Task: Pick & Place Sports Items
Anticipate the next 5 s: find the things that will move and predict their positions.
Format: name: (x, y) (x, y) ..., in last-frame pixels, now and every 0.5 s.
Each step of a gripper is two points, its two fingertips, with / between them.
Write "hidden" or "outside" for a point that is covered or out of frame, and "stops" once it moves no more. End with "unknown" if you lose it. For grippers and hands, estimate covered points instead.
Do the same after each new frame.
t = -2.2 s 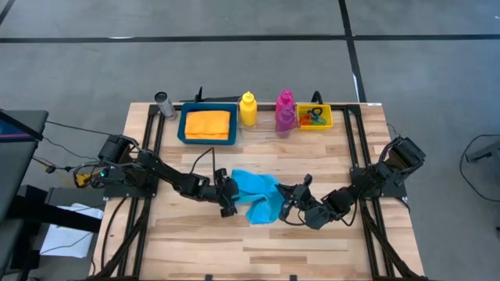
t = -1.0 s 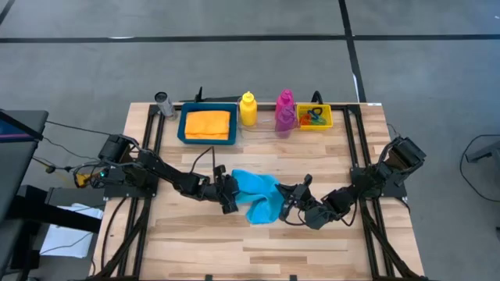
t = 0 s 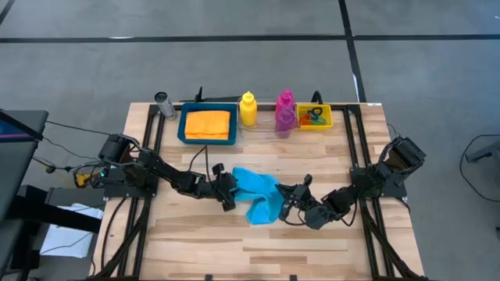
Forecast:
blue cloth: (259, 194) (259, 194) (258, 193) (257, 193) (255, 192) (253, 171) (252, 153) (252, 150) (256, 156) (259, 174) (259, 192)
robot's left gripper: (238, 180)/(240, 188) (237, 179)/(239, 186) (237, 178)/(239, 185) (237, 180)/(237, 181) (233, 166)/(233, 166) (207, 141)/(207, 141) (198, 125)/(198, 125) (201, 127)/(201, 127) (209, 138)/(209, 138) (216, 170)/(216, 170) (219, 203)/(219, 203)
robot's right gripper: (276, 184)/(276, 184) (276, 184)/(276, 184) (276, 184)/(276, 184) (276, 184)/(276, 184) (277, 180)/(277, 180) (293, 152)/(293, 152) (292, 139)/(292, 139) (293, 134)/(293, 134) (293, 147)/(293, 147) (288, 173)/(288, 173) (270, 218)/(270, 218)

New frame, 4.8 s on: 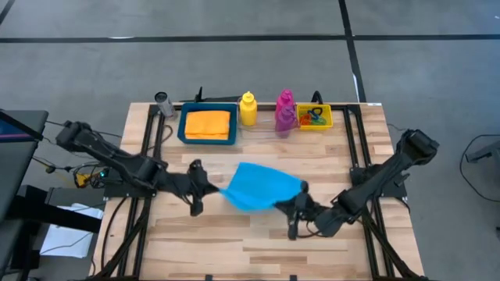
blue cloth: (260, 187) (257, 200) (257, 210) (256, 212) (255, 215) (255, 219) (255, 222) (255, 222) (254, 220) (249, 213) (245, 210)
robot's left gripper: (219, 189)/(219, 189) (217, 223)/(217, 223) (214, 243)/(214, 244) (219, 243)/(216, 250) (221, 241)/(217, 253) (221, 242)/(217, 253) (237, 188)/(240, 199) (238, 173)/(241, 182) (244, 179)/(245, 183) (231, 176)/(232, 176) (231, 176)/(232, 178)
robot's right gripper: (274, 201)/(274, 201) (270, 236)/(270, 236) (274, 249)/(274, 249) (274, 253)/(273, 244) (275, 254)/(274, 245) (287, 269)/(285, 260) (269, 225)/(271, 215) (264, 207)/(268, 199) stops

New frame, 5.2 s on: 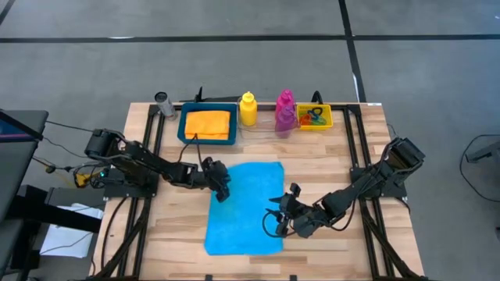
robot's left gripper: (229, 176)/(231, 179) (219, 160)/(224, 168) (213, 158)/(217, 165) (211, 155)/(216, 161) (207, 156)/(211, 161) (200, 161)/(205, 166) (211, 170)/(215, 175) (214, 160)/(218, 165) (213, 157)/(217, 162) (210, 158)/(214, 163) (217, 164)/(220, 170)
robot's right gripper: (266, 209)/(269, 200) (266, 209)/(269, 200) (266, 209)/(269, 200) (266, 209)/(269, 200) (272, 199)/(277, 192) stops

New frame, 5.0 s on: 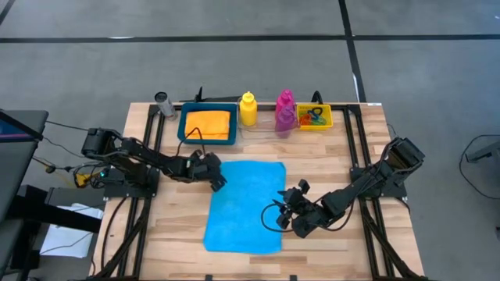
robot's left gripper: (217, 164)/(220, 170) (218, 158)/(223, 163) (209, 152)/(214, 157) (214, 158)/(218, 163) (211, 158)/(215, 163) (206, 163)/(209, 168) (215, 195)/(215, 201) (218, 214)/(217, 221) (231, 223)/(230, 231) (236, 218)/(235, 225) (224, 178)/(225, 185)
robot's right gripper: (273, 199)/(278, 192) (273, 199)/(278, 192) (273, 200)/(277, 193) (259, 206)/(262, 198) (255, 195)/(259, 189) (256, 212)/(258, 205) (256, 209)/(258, 201) (252, 210)/(254, 202) (258, 204)/(261, 197) (258, 204)/(260, 197) (253, 208)/(255, 200)

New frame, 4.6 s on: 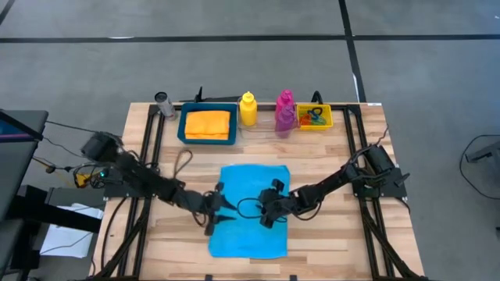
robot's left gripper: (238, 212)/(237, 220) (221, 176)/(221, 183) (212, 175)/(213, 182) (211, 168)/(213, 175) (212, 171)/(213, 178) (212, 174)/(213, 180) (210, 174)/(211, 181) (210, 176)/(211, 183) (212, 176)/(214, 183) (215, 170)/(217, 176) (208, 154)/(211, 159)
robot's right gripper: (257, 205)/(259, 198) (252, 208)/(255, 200) (251, 208)/(253, 200) (245, 193)/(248, 186) (246, 196)/(248, 188) (250, 197)/(252, 189) (252, 199)/(254, 191) (248, 202)/(250, 195) stops

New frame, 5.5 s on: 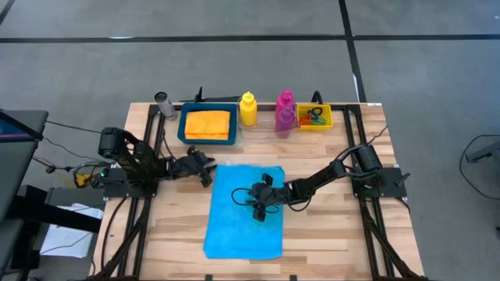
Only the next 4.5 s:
robot's left gripper: (212, 166)/(215, 172) (208, 167)/(211, 172) (210, 173)/(212, 178) (215, 175)/(216, 181) (213, 172)/(215, 177) (209, 164)/(212, 169) (213, 165)/(215, 169) (218, 170)/(218, 171) (208, 152)/(208, 152) (212, 157)/(214, 160)

